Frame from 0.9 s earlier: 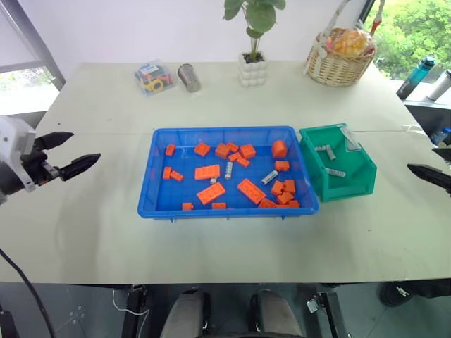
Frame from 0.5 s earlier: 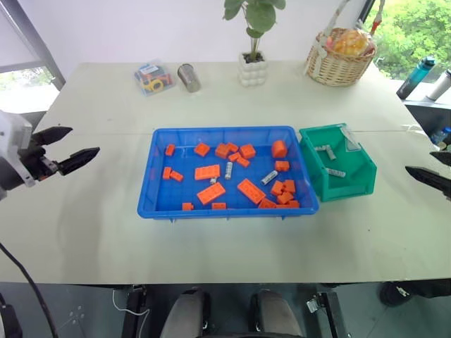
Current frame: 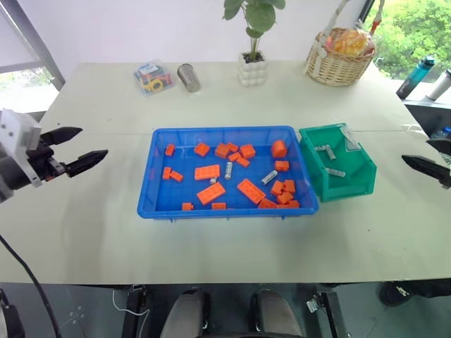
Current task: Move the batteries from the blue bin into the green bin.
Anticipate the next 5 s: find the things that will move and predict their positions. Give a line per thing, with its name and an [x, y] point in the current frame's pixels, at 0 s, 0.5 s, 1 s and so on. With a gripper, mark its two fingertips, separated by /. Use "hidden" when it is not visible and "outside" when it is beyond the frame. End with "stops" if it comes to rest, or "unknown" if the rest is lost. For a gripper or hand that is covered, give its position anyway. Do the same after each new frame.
grey battery: [214, 177] [214, 177] [207, 179] [202, 181] [201, 182] hidden [200, 178] [202, 177] [249, 132] [305, 140] [324, 159]
grey battery: [229, 170] [229, 170] [222, 171] [216, 172] hidden hidden [213, 173] [213, 173] [221, 172] [225, 171] [225, 171]
grey battery: [269, 177] [269, 177] [263, 177] [257, 177] [256, 177] hidden [254, 177] [254, 177] [262, 177] [266, 177] [267, 177]
long orange brick: [207, 172] [207, 172] [200, 173] [195, 174] [190, 172] [173, 177] [168, 179] [168, 180] [175, 177] [180, 176] [180, 176]
long orange brick: [211, 193] [211, 193] [205, 195] [200, 196] [199, 196] [199, 197] [200, 199] [203, 199] [211, 198] stops
small orange brick: [176, 176] [176, 176] [169, 178] [164, 180] [163, 180] [160, 181] [158, 181] [158, 181] [165, 180] [170, 179] [170, 178]
left gripper: [83, 129]/[109, 151] [131, 136]/[145, 169] [145, 145]/[157, 179] [149, 148]/[161, 183] [150, 147]/[162, 182] [151, 146]/[164, 180] [156, 146]/[169, 180] [158, 145]/[170, 179] [162, 146]/[174, 182] [167, 143]/[177, 178] [170, 140]/[179, 175]
right gripper: [426, 141]/[401, 156] [285, 117]/[278, 148] [210, 149]/[205, 181] [200, 161]/[195, 185] [198, 164]/[193, 179] [180, 161]/[173, 184] [194, 163]/[187, 189] [200, 168]/[195, 188] [252, 121]/[240, 136] [310, 131]/[297, 139] [324, 135]/[299, 154]

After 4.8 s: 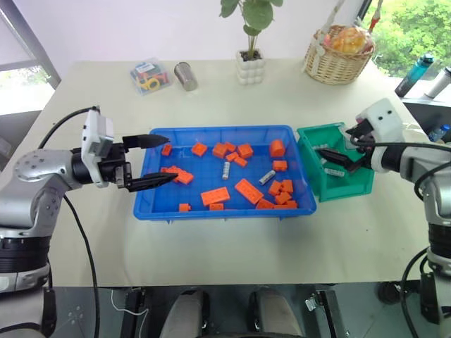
grey battery: [226, 170] [224, 171] [222, 171] [221, 171] [274, 159] [340, 143] hidden hidden hidden hidden [326, 151]
grey battery: [267, 177] hidden hidden hidden hidden [261, 176] [263, 177] [263, 177] [260, 171] [256, 165] [287, 141]
left gripper: [170, 140]/[179, 175] [170, 141]/[180, 175] [170, 141]/[181, 175] [170, 142]/[181, 175] [173, 142]/[184, 177] [178, 143]/[187, 178] [187, 143]/[193, 180] [190, 144]/[195, 180] [189, 143]/[195, 179] [187, 141]/[195, 177] [179, 139]/[188, 173]
right gripper: [343, 132]/[316, 150] [296, 141]/[274, 160] [248, 151]/[232, 170] [218, 163]/[208, 175] [270, 152]/[262, 158] [335, 134]/[330, 137] [290, 127]/[278, 147] [269, 152]/[265, 178] [263, 158]/[260, 178] [258, 157]/[255, 169] [290, 139]/[284, 146]

